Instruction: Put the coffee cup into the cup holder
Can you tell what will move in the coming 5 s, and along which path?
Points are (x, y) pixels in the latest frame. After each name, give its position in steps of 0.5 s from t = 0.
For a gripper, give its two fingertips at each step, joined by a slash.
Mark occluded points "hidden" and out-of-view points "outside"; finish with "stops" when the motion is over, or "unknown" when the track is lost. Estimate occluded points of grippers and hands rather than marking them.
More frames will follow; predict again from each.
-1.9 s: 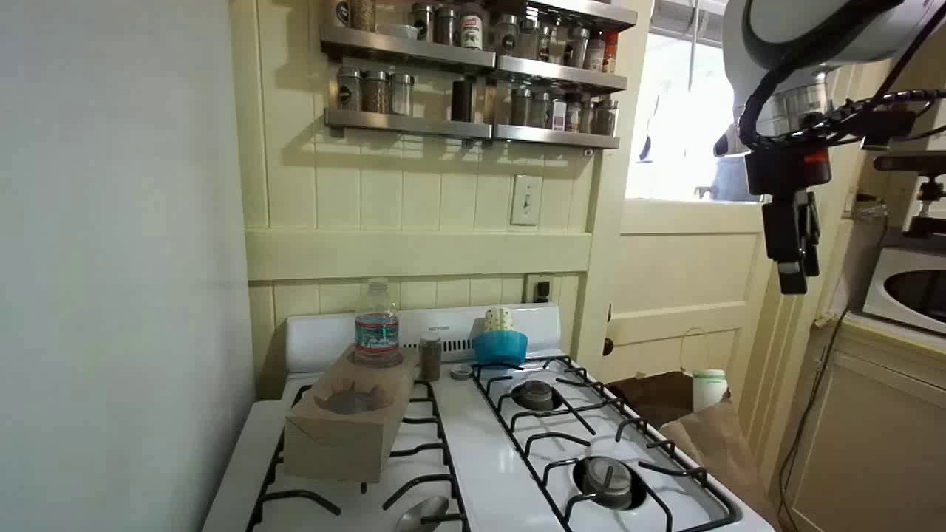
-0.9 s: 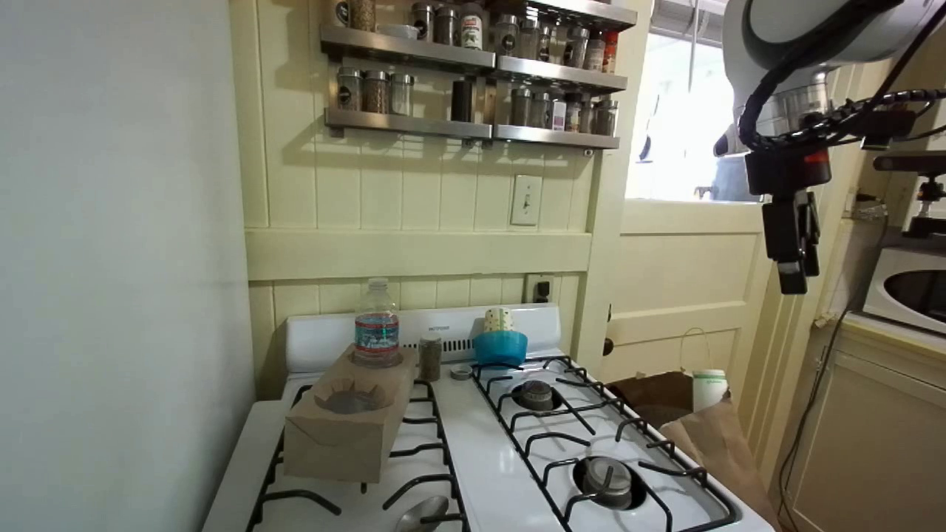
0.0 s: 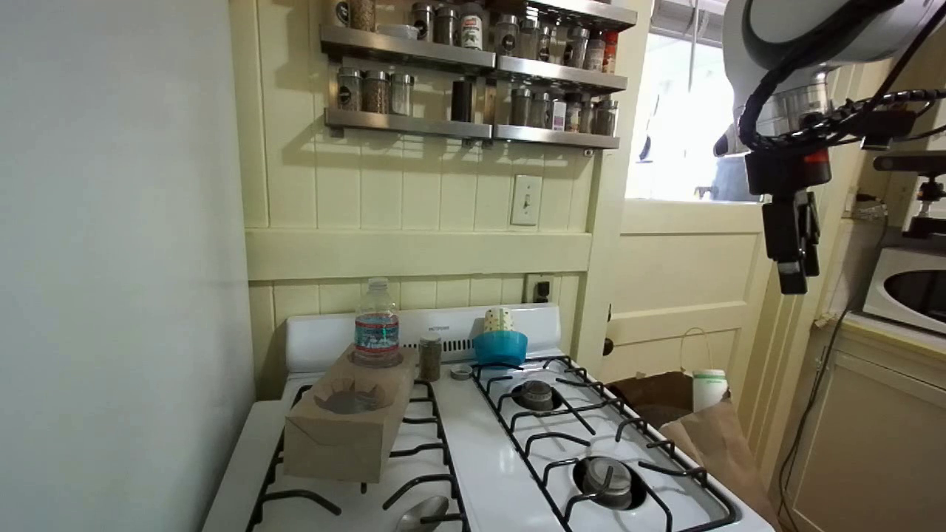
gripper: (807, 276)/(796, 293) (807, 276)/(796, 293) (807, 276)/(796, 293) (807, 276)/(796, 293) (807, 276)/(796, 293) (807, 276)/(796, 293) (807, 276)/(796, 293) (782, 268)/(761, 286) (673, 267)/(634, 278) (629, 273)/(586, 279) (619, 270)/(579, 279)

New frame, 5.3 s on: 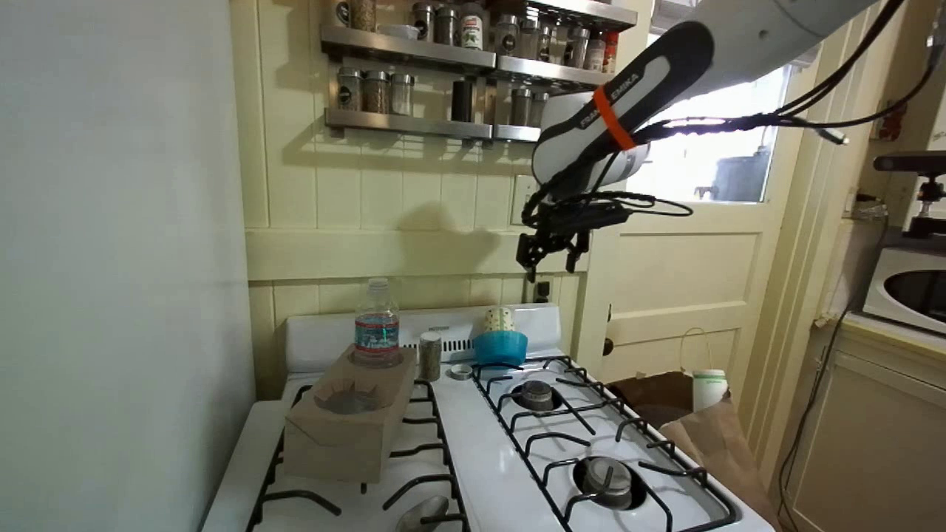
patterned paper coffee cup: (500, 334) (500, 334) (500, 334) (500, 334) (500, 334) (499, 332) (499, 328) (515, 305) (527, 293) (512, 323) (538, 367)
gripper: (568, 271)/(533, 281) (524, 282)/(489, 291) (535, 290)/(498, 298) (537, 305)/(496, 307) (526, 315)/(487, 313) (518, 317)/(480, 316) (508, 317)/(483, 317) (526, 283)/(502, 284) (542, 260)/(516, 260) (515, 288)/(489, 290) (511, 341)/(486, 345)

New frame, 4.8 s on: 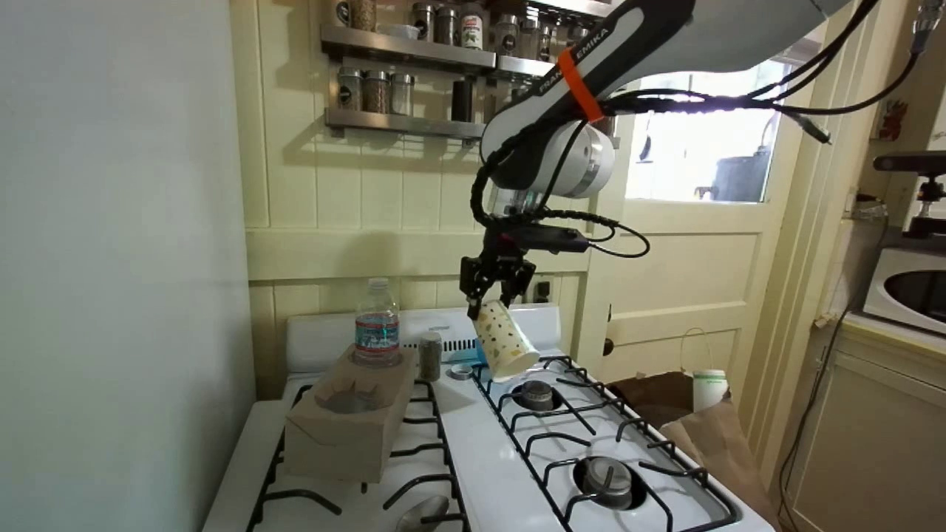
patterned paper coffee cup: (504, 341) (589, 406) (643, 449) (635, 451) (630, 445) stops
gripper: (499, 316)/(474, 318) (561, 384)/(536, 389) (640, 408)/(601, 423) (607, 334)/(563, 344) (572, 294)/(537, 304) (584, 293)/(551, 305) (551, 271)/(529, 290) (582, 283)/(579, 316) (590, 299)/(598, 334) (621, 358)/(647, 405) (631, 359)/(647, 413)

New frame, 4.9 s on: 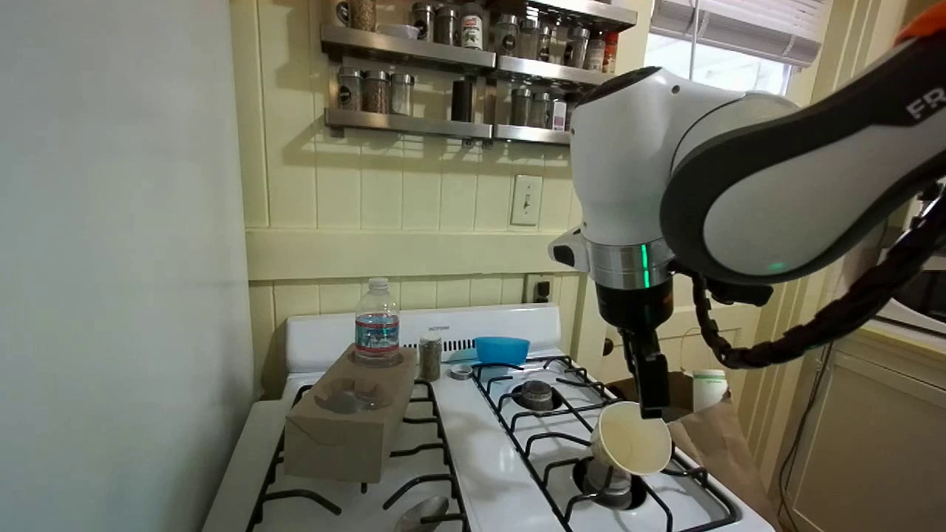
patterned paper coffee cup: (630, 445) (628, 444) (627, 442) (619, 426) (588, 370) (541, 313) (495, 285) (439, 290) (397, 313) (370, 331) (353, 342)
gripper: (631, 358)/(649, 412) (638, 374)/(646, 426) (638, 385)/(638, 419) (616, 386)/(616, 393) (601, 360)/(601, 361) (544, 244)/(543, 244) (509, 236)/(509, 237) (454, 258)/(453, 258) (425, 266)/(424, 266) (394, 288)/(394, 288) (369, 300)/(369, 301)

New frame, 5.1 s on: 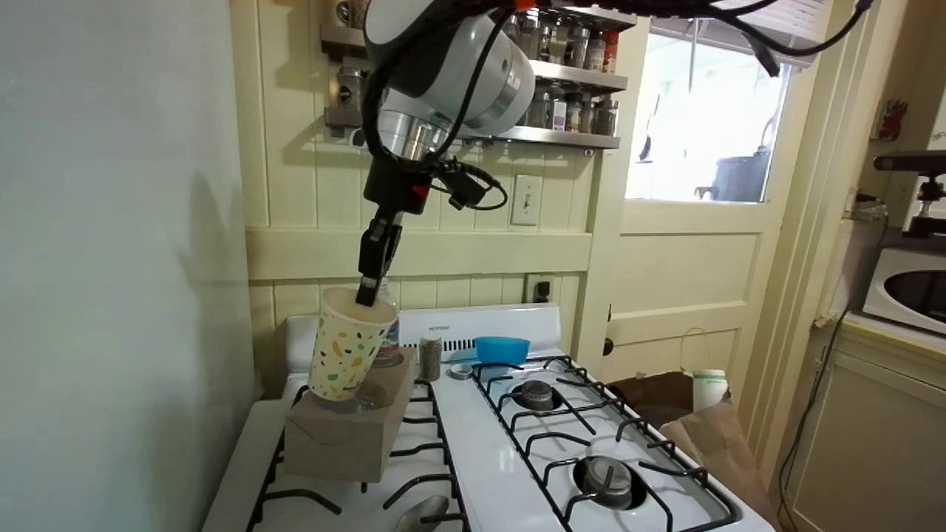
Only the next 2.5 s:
patterned paper coffee cup: (350, 344) (354, 350) (346, 361) (343, 361) (347, 371) (351, 383)
gripper: (367, 303)/(366, 303) (366, 307)/(366, 308) (355, 315)/(355, 316) (352, 314)/(352, 315) (373, 318)/(373, 319) (363, 341)/(363, 342)

